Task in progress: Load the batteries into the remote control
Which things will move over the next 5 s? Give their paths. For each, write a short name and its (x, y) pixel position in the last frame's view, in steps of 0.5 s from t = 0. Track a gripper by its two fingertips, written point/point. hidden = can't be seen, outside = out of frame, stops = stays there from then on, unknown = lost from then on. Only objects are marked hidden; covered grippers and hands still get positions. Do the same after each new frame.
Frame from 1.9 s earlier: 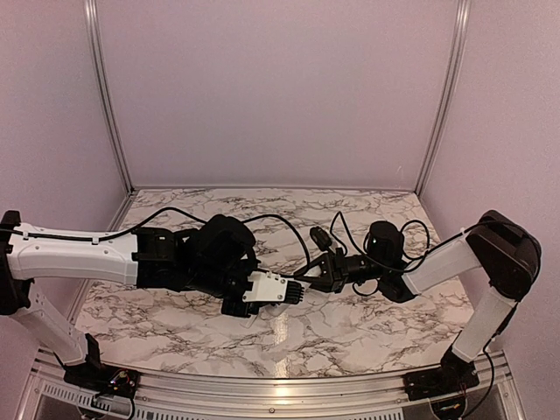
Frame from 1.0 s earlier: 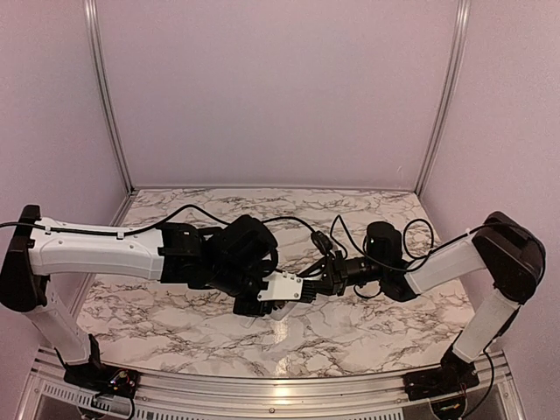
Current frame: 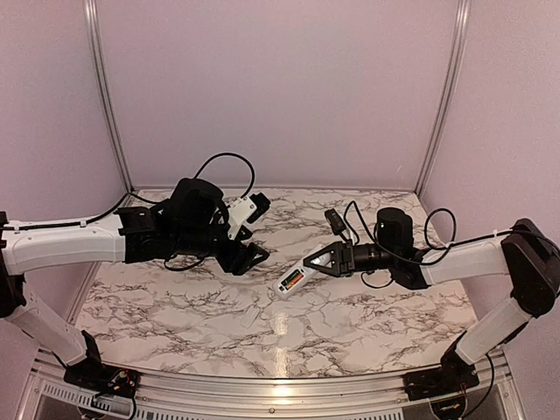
white remote control: (301, 272) (304, 285) (305, 291) (306, 291) (308, 291) (308, 291) stops
white battery cover: (250, 318) (250, 318) hidden (243, 312) (241, 311) (240, 311) hidden (248, 304) hidden hidden hidden
robot's left gripper: (252, 237)/(269, 258) (254, 272)/(270, 286) (241, 295)/(259, 312) (243, 294)/(261, 311) (217, 286)/(234, 297) (202, 301)/(219, 314) (220, 301)/(238, 320) (232, 285)/(250, 308) (235, 291)/(245, 306) (234, 297)/(241, 311) (235, 297)/(242, 312)
robot's right gripper: (305, 262)/(305, 263) (306, 274)/(308, 275) (307, 280)/(309, 282) (308, 279)/(310, 281) (309, 280)/(311, 282) (309, 282)/(312, 283) (311, 280)/(313, 282) stops

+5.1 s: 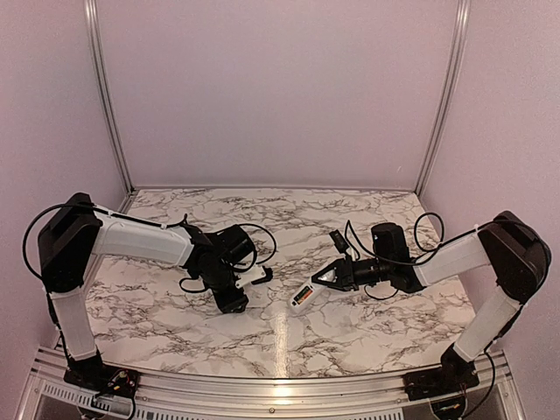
white battery cover: hidden hidden (264, 294) (291, 281) (294, 285) (296, 287) stops
robot's left gripper: (236, 296)/(242, 311) (242, 306)/(246, 314) (251, 296)/(255, 303) (280, 287)/(285, 293) (284, 293)/(289, 299) (284, 293)/(289, 298) (282, 292)/(290, 303) (277, 287)/(290, 304) (278, 275)/(292, 295) (274, 270)/(287, 288) (274, 274)/(286, 291)

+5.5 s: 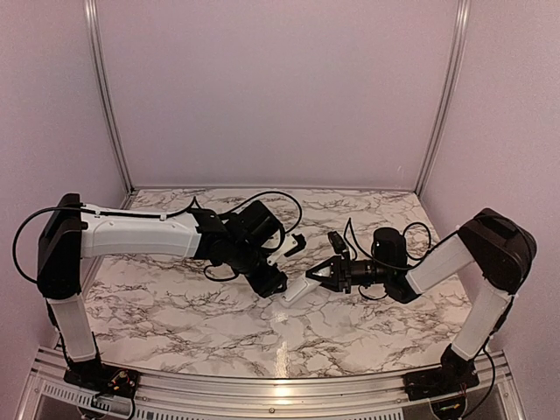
robot's left gripper: (271, 272)/(283, 289) (268, 268)/(277, 282) (275, 288)/(286, 307) (273, 287)/(283, 304) (272, 287)/(281, 303) (268, 285)/(276, 300) (268, 284)/(276, 301) (268, 279)/(276, 295) (266, 267)/(277, 285) (278, 271)/(292, 288) (284, 281)/(298, 298)

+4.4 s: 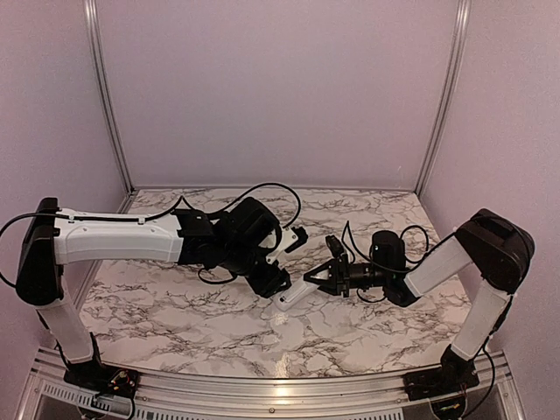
robot's left gripper: (276, 270)/(289, 287) (282, 279)/(296, 296) (285, 284)/(296, 297) (285, 287)/(292, 295) (282, 291)/(288, 299) (285, 290)/(291, 298) stops

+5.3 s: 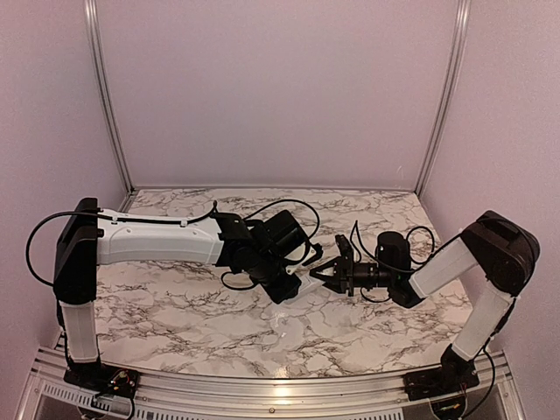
white remote control: (307, 283) (307, 282) (307, 281) (307, 281) (307, 282) (304, 284) (299, 287) stops
white battery cover: (298, 287) hidden hidden hidden (297, 288) (294, 290) (288, 294) (285, 296) hidden hidden hidden
robot's left gripper: (288, 287)/(294, 295) (287, 284)/(296, 295) (286, 280)/(299, 298) (282, 277)/(296, 295) (274, 269)/(290, 294) (268, 281)/(271, 299) (277, 290)/(277, 303) (278, 294)/(277, 305) stops
robot's right gripper: (310, 272)/(311, 276) (310, 271)/(311, 275) (311, 269)/(312, 272) (311, 270)/(311, 273) (311, 271)/(311, 275) (309, 272)/(309, 276) (301, 274)/(301, 278) stops

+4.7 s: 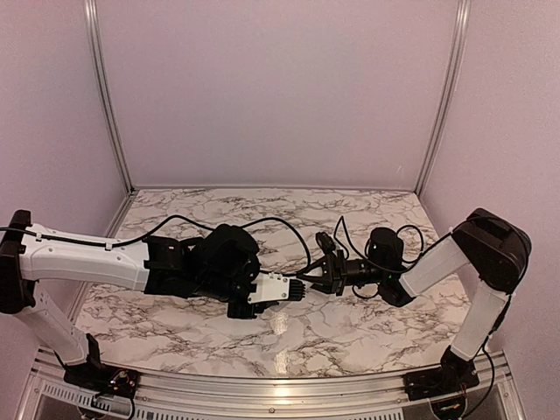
white remote control: (295, 288) (295, 288) (295, 288) (295, 284) (295, 280) (295, 276) (296, 274) (296, 272) stops
white battery cover: hidden hidden hidden hidden (284, 287) (284, 283) (285, 281) (286, 279) (287, 277) stops
robot's left gripper: (277, 296)/(276, 303) (276, 296)/(276, 302) (274, 294)/(273, 299) (276, 301)/(275, 307) (264, 264)/(269, 293) (248, 250)/(272, 270) (263, 274)/(277, 282) (263, 275)/(276, 282) (253, 271)/(272, 286) (273, 261)/(294, 289) (281, 270)/(291, 286)
robot's right gripper: (297, 275)/(297, 279) (297, 275)/(297, 279) (297, 275)/(297, 279) (297, 276)/(297, 280) (299, 266)/(298, 269) (300, 263)/(300, 266) (300, 262)/(301, 264) (301, 258)/(301, 261) (303, 258)/(303, 261) (299, 259)/(300, 261) (297, 258)/(299, 260)

